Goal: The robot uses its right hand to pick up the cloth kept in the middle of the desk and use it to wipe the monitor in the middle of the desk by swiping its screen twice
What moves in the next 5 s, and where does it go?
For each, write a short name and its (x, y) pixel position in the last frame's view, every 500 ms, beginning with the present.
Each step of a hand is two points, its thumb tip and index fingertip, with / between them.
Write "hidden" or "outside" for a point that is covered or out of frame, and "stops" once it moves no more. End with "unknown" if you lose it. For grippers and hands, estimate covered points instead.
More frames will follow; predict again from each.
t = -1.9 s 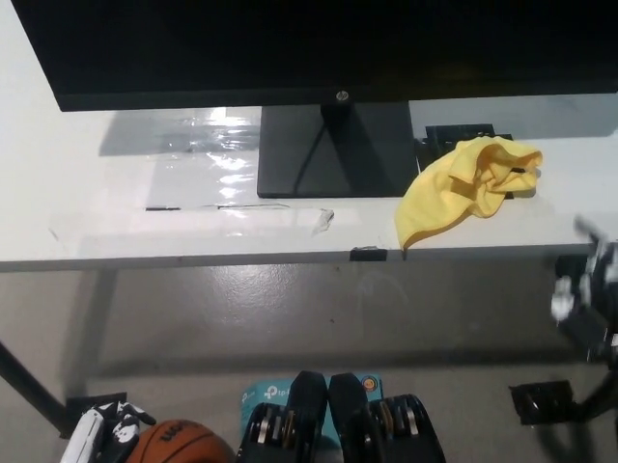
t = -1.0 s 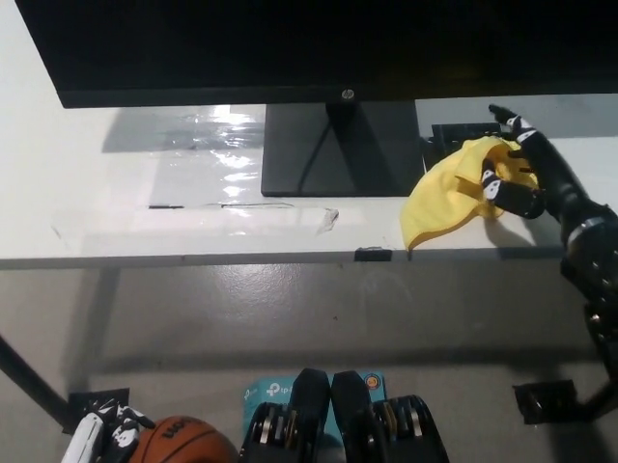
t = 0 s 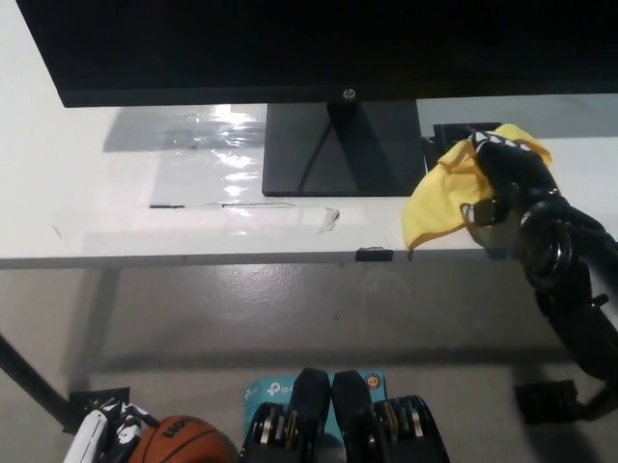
yellow cloth: (474, 179) (490, 188) (476, 190) (475, 194) (514, 195) (586, 154) (611, 87) (558, 41) (501, 21) (425, 11) (330, 2)
black HP monitor: (332, 62) (332, 62) (332, 62) (332, 62) (332, 62) (332, 62) (332, 62) (319, 62) (307, 63) (311, 62) (312, 61)
left robot hand: (134, 419)/(159, 425) (138, 415)/(163, 421) (137, 417)/(165, 423) (137, 418)/(165, 423) (137, 422)/(170, 433) (135, 426)/(166, 434) (135, 427)/(166, 435) (135, 429)/(165, 437) (137, 431)/(166, 439) (142, 432)/(171, 438) (149, 436)/(178, 443)
right robot hand: (463, 207)/(470, 135) (504, 208)/(501, 156) (485, 191)/(488, 163) (488, 187)/(497, 172) (537, 179)/(554, 175) outside outside outside outside outside outside

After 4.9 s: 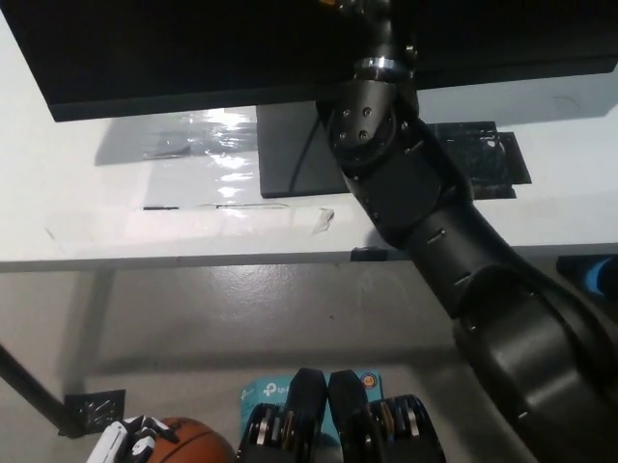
yellow cloth: (330, 2) hidden (591, 8) (558, 7) (472, 3) (342, 6) (251, 12) (359, 71) (485, 156) (475, 165) (462, 177)
left robot hand: (149, 435)/(178, 442) (149, 441)/(178, 449) (145, 448)/(174, 455) (144, 451)/(174, 458) (149, 451)/(178, 458) (157, 450)/(185, 458) (162, 450)/(190, 459) (160, 449)/(188, 457) (150, 445)/(177, 451) (144, 441)/(171, 447) (139, 439)/(166, 444)
right robot hand: outside outside outside outside outside outside (226, 0)/(261, 0) (372, 60)/(378, 23) (493, 129)/(492, 109) (481, 136)/(484, 98) (459, 165)/(468, 103)

